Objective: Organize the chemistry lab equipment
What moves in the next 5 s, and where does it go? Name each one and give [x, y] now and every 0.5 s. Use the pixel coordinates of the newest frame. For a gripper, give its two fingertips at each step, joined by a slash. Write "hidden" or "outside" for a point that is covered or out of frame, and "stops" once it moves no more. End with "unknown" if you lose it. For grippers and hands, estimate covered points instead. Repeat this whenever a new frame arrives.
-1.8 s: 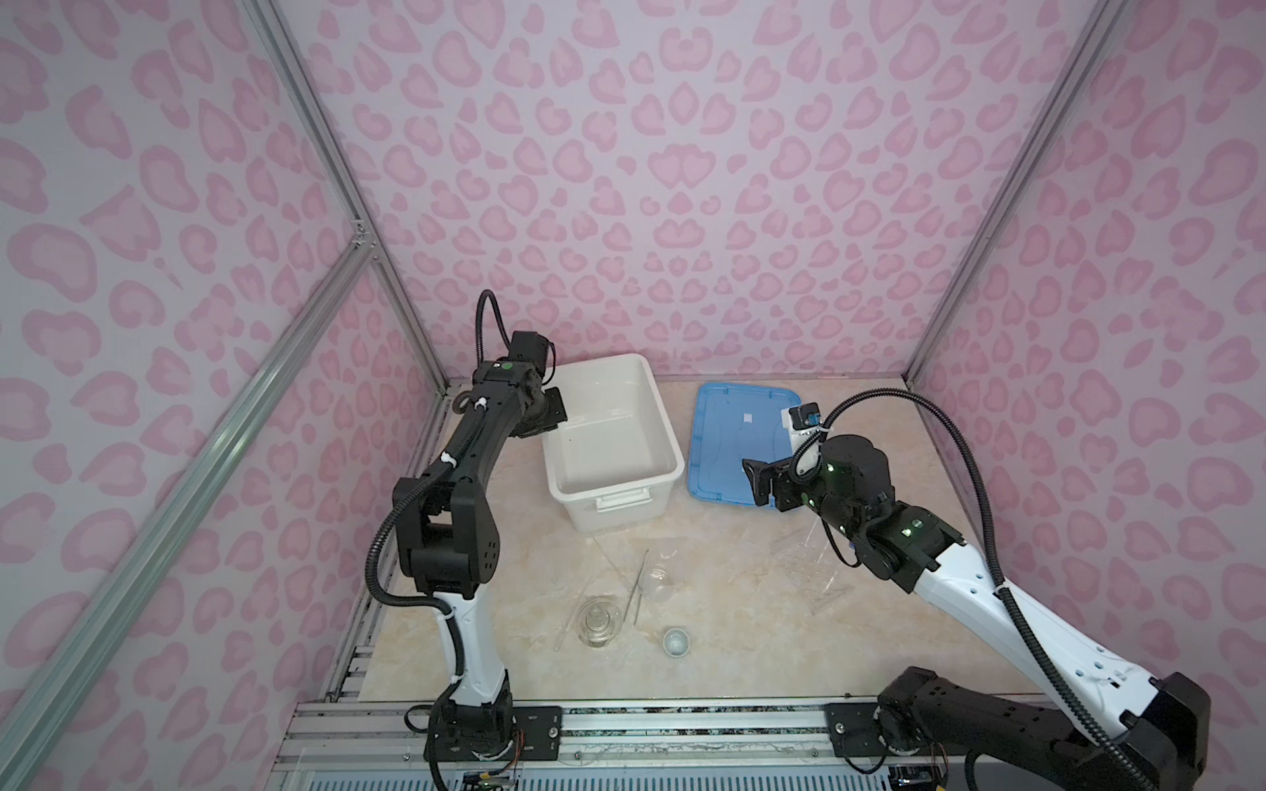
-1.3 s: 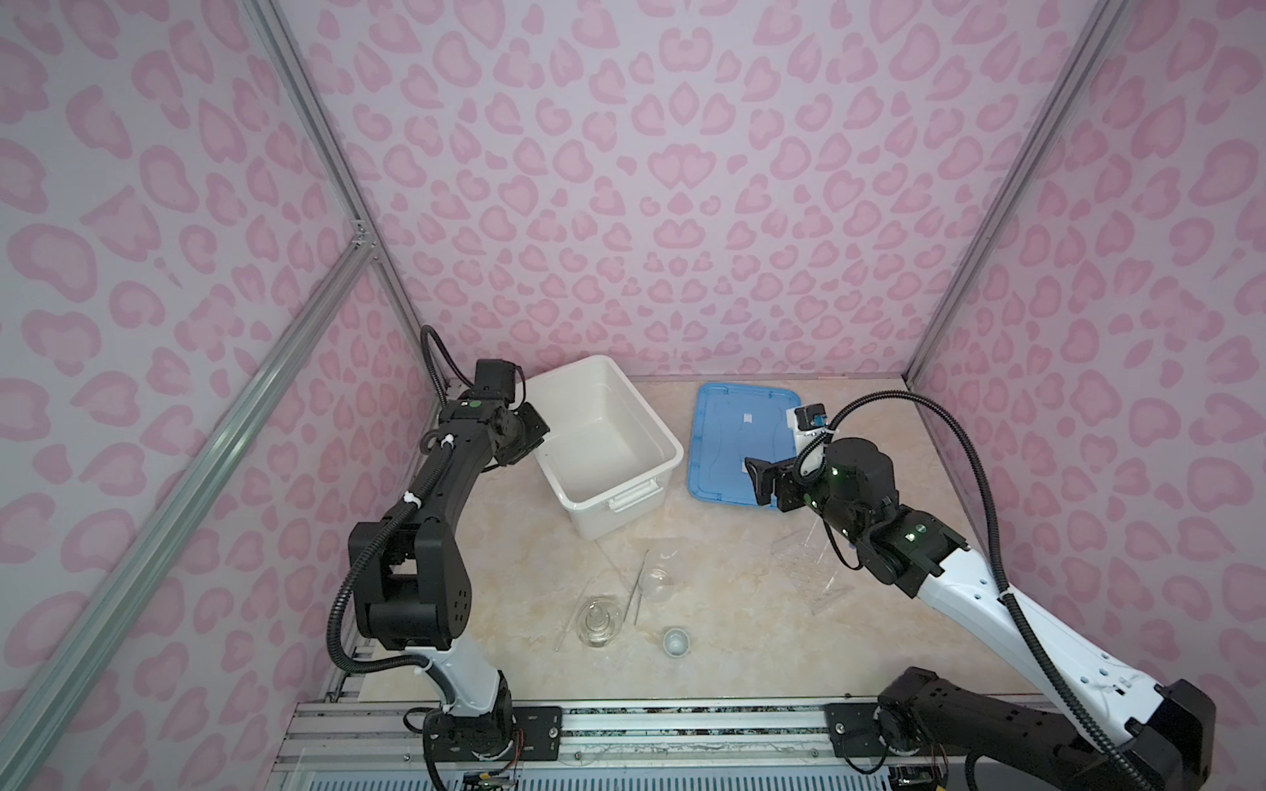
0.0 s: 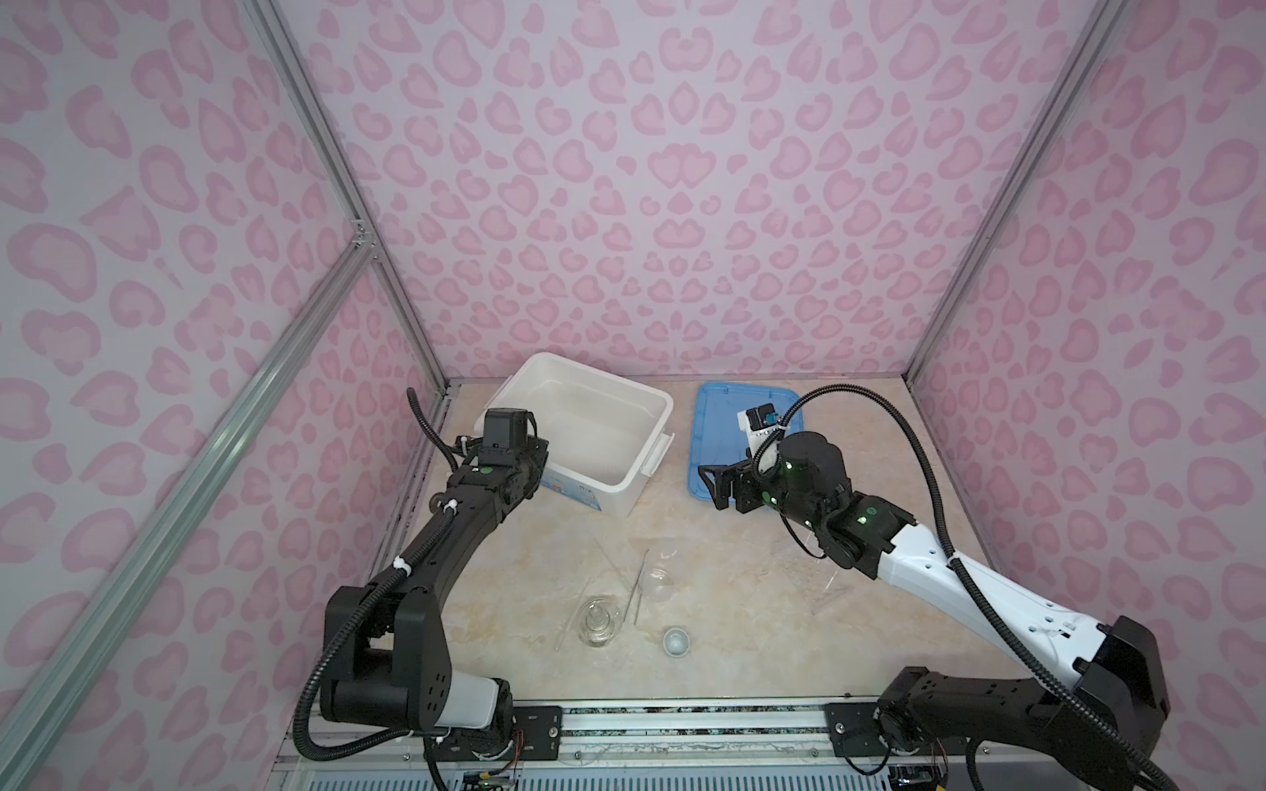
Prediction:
robot's left gripper: [534, 459]/[537, 451] [545, 476]/[556, 442] [612, 483]/[626, 452] [660, 468]/[677, 438] [686, 453]/[716, 423] [660, 499]/[708, 494] [647, 550]/[697, 568] [649, 556]/[697, 582] stops
robot's right gripper: [700, 469]/[745, 453] [702, 470]/[747, 454] [705, 470]/[751, 454] [714, 468]/[762, 453] [735, 463]/[785, 449] [747, 477]/[796, 462] [727, 500]/[772, 478] stops

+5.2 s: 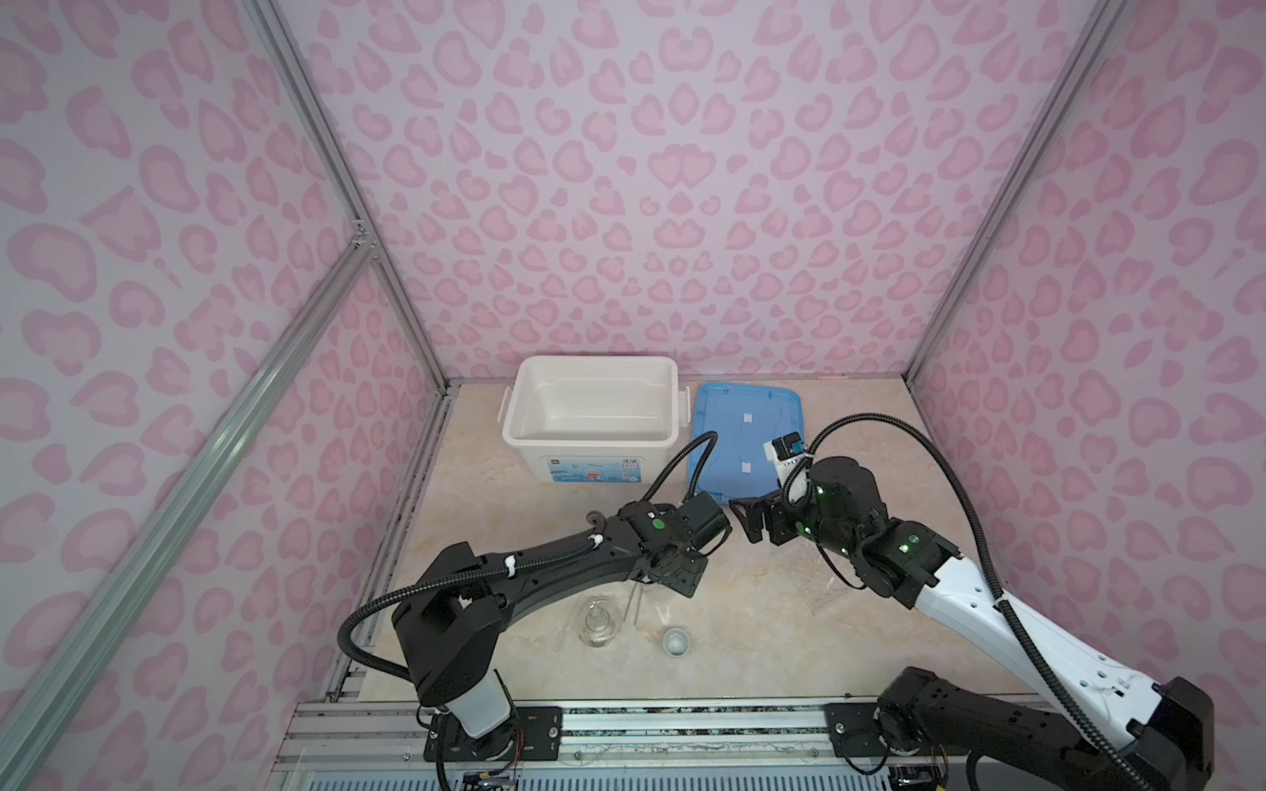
robot's left gripper: [653, 557]/[688, 575] [639, 517]/[678, 526] [567, 397]/[606, 392] [542, 399]/[576, 394] [555, 433]/[588, 429] [543, 422]/[576, 416] [538, 420]/[571, 413] [540, 427]/[575, 420] [536, 418]/[579, 409] [540, 397]/[584, 386] [557, 381]/[607, 374]
robot's right gripper: [731, 503]/[776, 483] [728, 492]/[774, 473] [666, 432]/[710, 411] [625, 407]/[668, 392] [620, 422]/[663, 404] [619, 425]/[662, 407] [620, 429]/[662, 411] [618, 431]/[660, 414] [619, 431]/[660, 414] [626, 421]/[670, 401] [654, 452]/[696, 422]

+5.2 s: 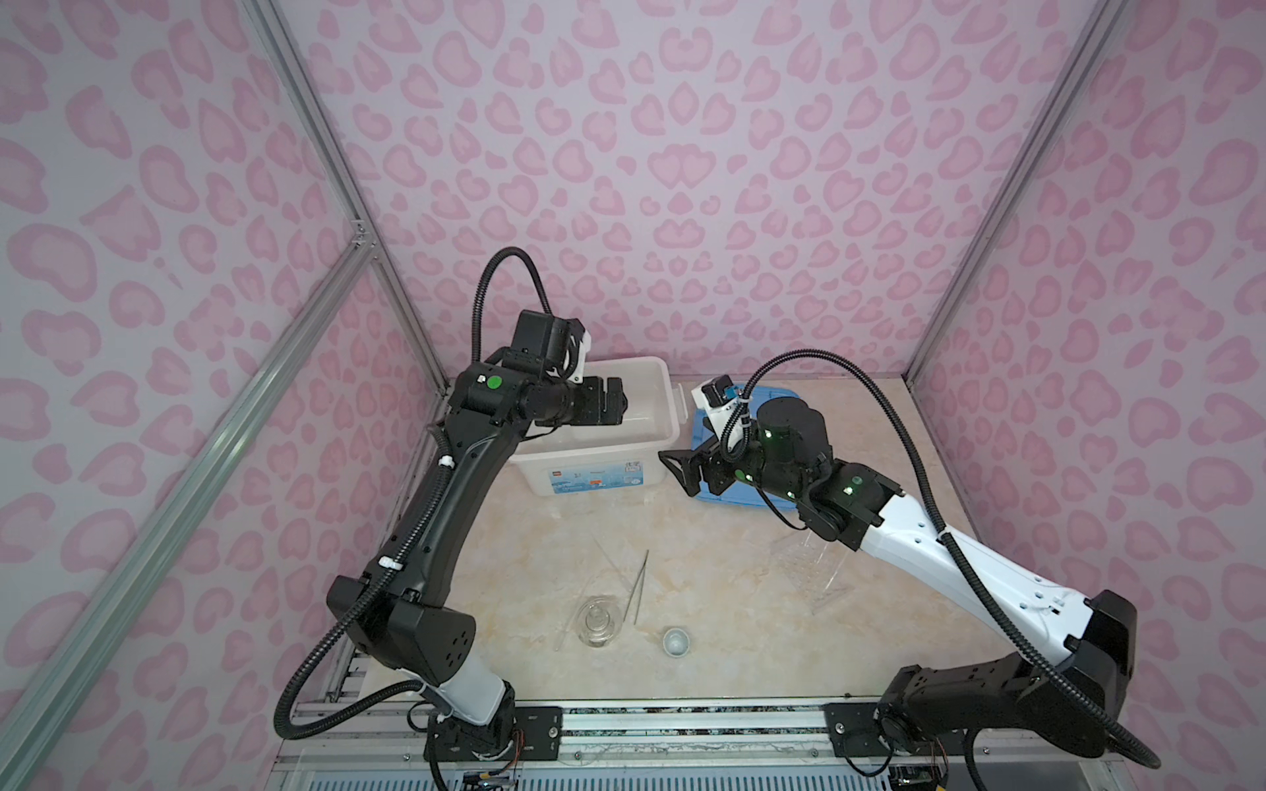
robot's left gripper: [572, 406]/[624, 404] [591, 545]/[642, 552] [579, 595]/[631, 601] [580, 613]/[627, 617] [579, 621]/[624, 625] [582, 619]/[629, 623] [586, 613]/[629, 615] [572, 569]/[616, 566] [560, 456]/[604, 452] [558, 398]/[598, 392] [569, 434]/[607, 430]
robot's right gripper: [660, 455]/[701, 424] [674, 534]/[711, 495] [665, 558]/[703, 520] [655, 558]/[692, 519] [654, 551]/[693, 511] [648, 546]/[686, 505] [658, 546]/[697, 505] [665, 528]/[708, 489] [648, 458]/[697, 430] [652, 415]/[698, 405] [636, 423]/[677, 412]

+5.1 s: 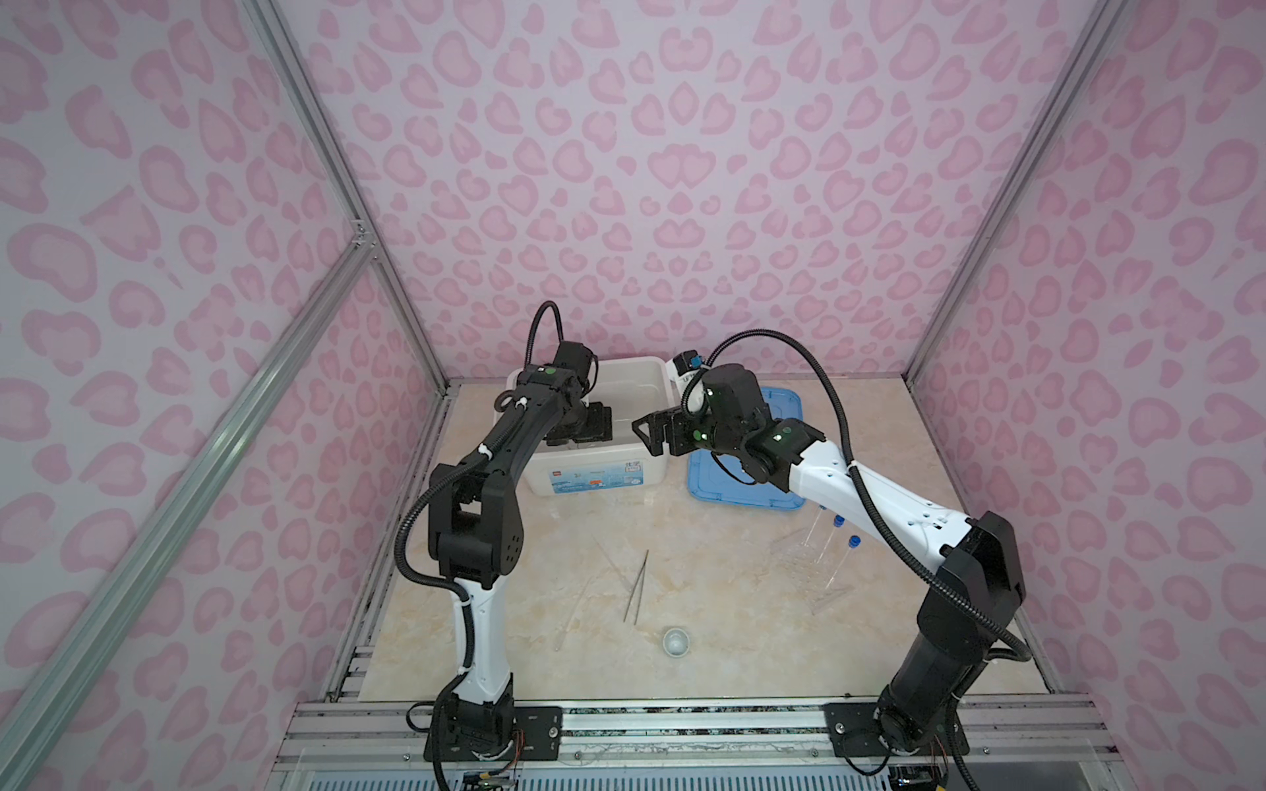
robot's left gripper: [569, 439]/[606, 435] [556, 451]/[593, 450] [543, 452]/[579, 455] [551, 457]/[588, 459] [555, 457]/[596, 459] [555, 445]/[598, 445] [545, 390]/[596, 385] [587, 474]/[637, 484] [631, 568]/[676, 595] [653, 609]/[692, 643] [660, 624]/[691, 651]
robot's right gripper: [634, 425]/[675, 413] [634, 432]/[674, 419] [634, 433]/[674, 420] [634, 434]/[674, 422] [641, 432]/[681, 420] [651, 428]/[691, 417] [674, 441]/[715, 420] [705, 509]/[744, 483] [714, 545]/[750, 522] [720, 546]/[758, 524] [722, 547]/[760, 526]

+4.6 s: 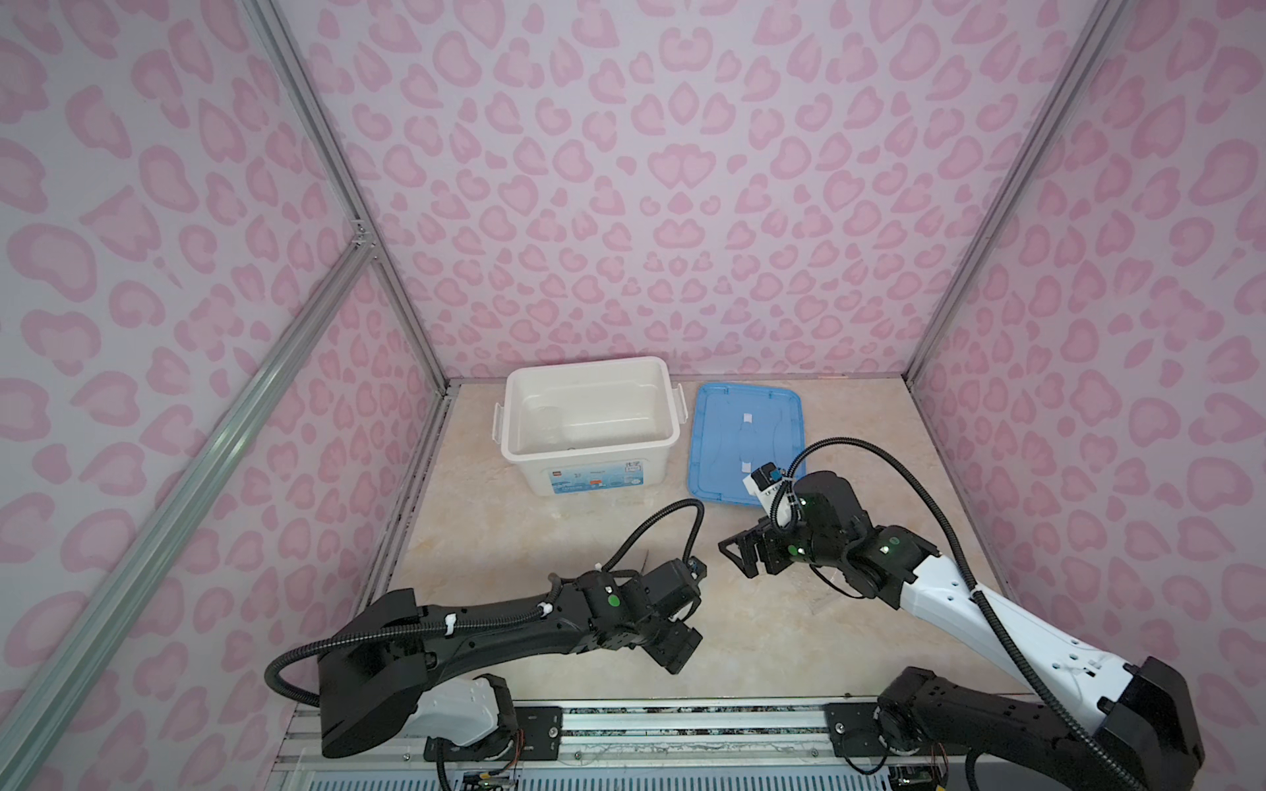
robot's left gripper: [657, 615]/[692, 647] [661, 626]/[690, 653] [661, 630]/[686, 653] [661, 628]/[681, 645] [665, 621]/[686, 636] [639, 505]/[663, 512] [609, 417]/[632, 419] [622, 426]/[643, 428] [605, 447]/[625, 451] [584, 462]/[604, 466] [582, 462]/[606, 467]
robot's right gripper: [720, 546]/[758, 524] [722, 547]/[761, 526] [724, 549]/[762, 528] [723, 549]/[761, 528] [722, 546]/[760, 524] [706, 502]/[744, 480] [666, 422]/[706, 404] [645, 411]/[684, 396] [634, 423]/[671, 408] stops

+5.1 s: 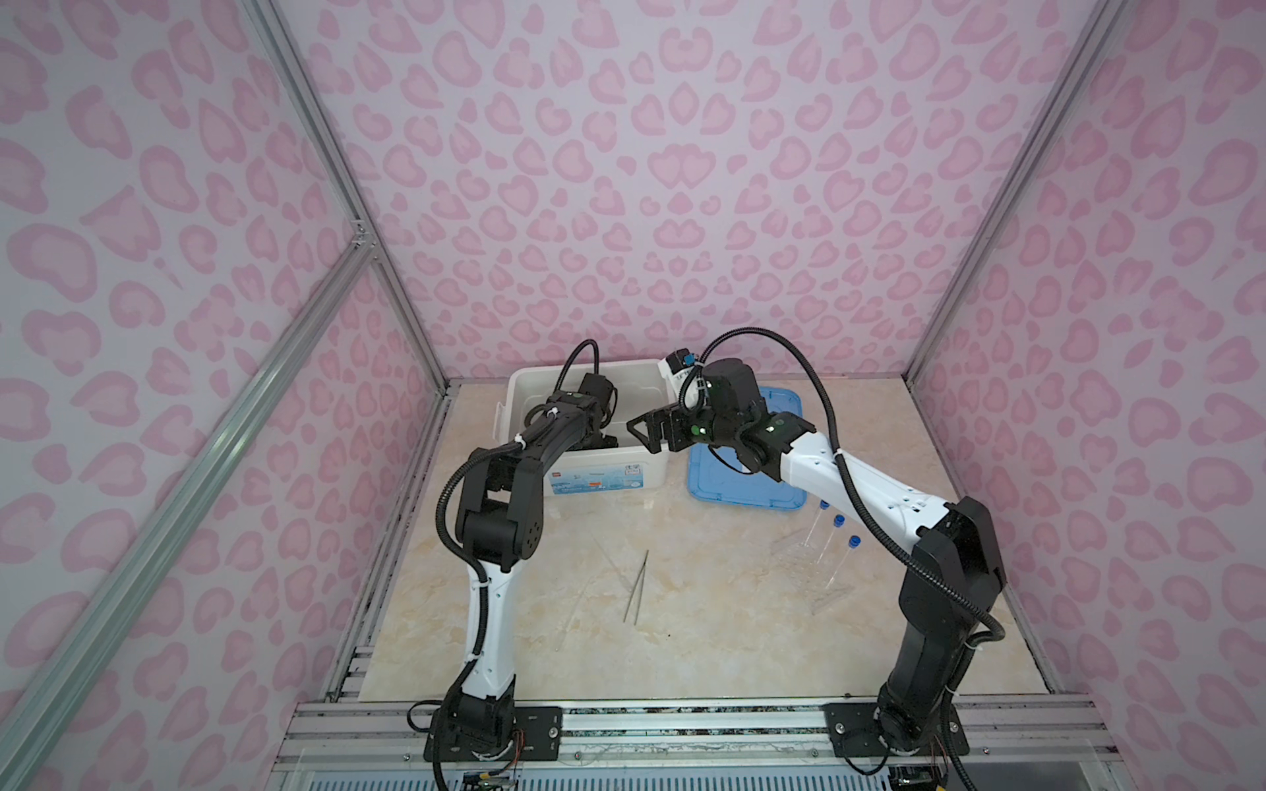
metal tweezers: [637, 587] [637, 587] [637, 587] [637, 587] [637, 587] [638, 587] [644, 584] [650, 582] [657, 571] [667, 530] [633, 419]
robot's left gripper: [582, 462]/[608, 468] [573, 454]/[616, 462] [568, 406]/[615, 409] [564, 425]/[615, 424] [613, 547]/[656, 549] [611, 593]/[644, 596] [627, 601]/[649, 604] [641, 595]/[655, 598] [655, 591]/[657, 592] [666, 535]/[668, 536] [627, 415]/[628, 415]
robot's right gripper: [628, 426]/[665, 411] [632, 418]/[670, 403] [639, 414]/[679, 399] [676, 446]/[716, 423] [701, 507]/[741, 481] [692, 530]/[732, 503] [680, 542]/[718, 516] [682, 541]/[721, 515] [694, 535]/[734, 510] [714, 501]/[760, 476] [670, 431]/[717, 405]

